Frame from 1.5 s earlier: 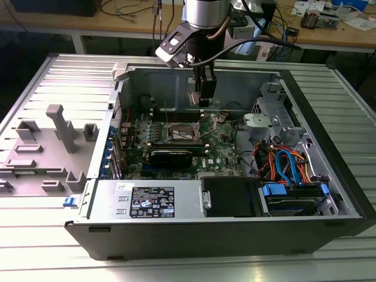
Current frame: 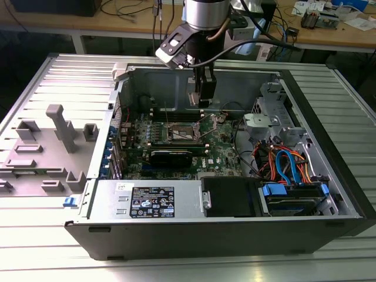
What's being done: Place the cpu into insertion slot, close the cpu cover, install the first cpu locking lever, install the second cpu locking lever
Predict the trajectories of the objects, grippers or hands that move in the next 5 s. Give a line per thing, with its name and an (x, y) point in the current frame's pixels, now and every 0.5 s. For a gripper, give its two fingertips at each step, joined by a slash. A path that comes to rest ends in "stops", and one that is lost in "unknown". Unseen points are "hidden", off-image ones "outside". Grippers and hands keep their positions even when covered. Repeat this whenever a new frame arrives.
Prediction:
silver CPU chip: (198, 99) (198, 100) (198, 100) (198, 101) (198, 102) (198, 102) (198, 103) (198, 103) (197, 104) (197, 107) (197, 109)
gripper: (203, 107)/(200, 94) (203, 107)/(200, 95) (202, 107)/(200, 95) (202, 108)/(200, 96) (202, 109)/(199, 96) (202, 110)/(199, 97) (202, 111)/(199, 98) (201, 111)/(199, 99) (201, 111)/(199, 99) (201, 112)/(199, 100) (201, 116)/(198, 104)

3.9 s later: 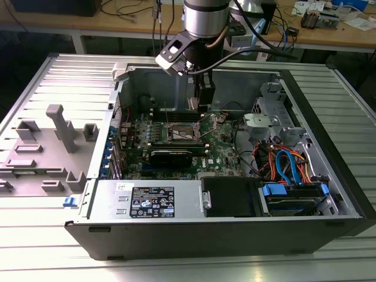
silver CPU chip: (197, 104) (197, 106) (197, 109) (197, 110) (196, 110) (196, 111) (196, 112) stops
gripper: (201, 111)/(199, 99) (201, 112)/(199, 99) (201, 116)/(198, 103) (200, 117)/(198, 104) (200, 118)/(198, 105) (200, 118)/(198, 106) stops

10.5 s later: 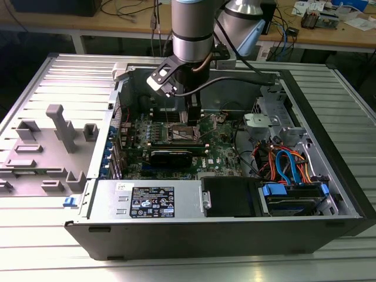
silver CPU chip: (188, 118) (187, 119) (187, 119) (185, 120) (184, 121) (183, 123) (183, 126) (182, 127) stops
gripper: (192, 125)/(190, 113) (190, 127)/(189, 115) (188, 126)/(187, 114) (187, 127)/(186, 115) (186, 128)/(186, 116) (185, 131)/(185, 119) (185, 133)/(184, 121) (185, 135)/(184, 123) (184, 137)/(183, 125) stops

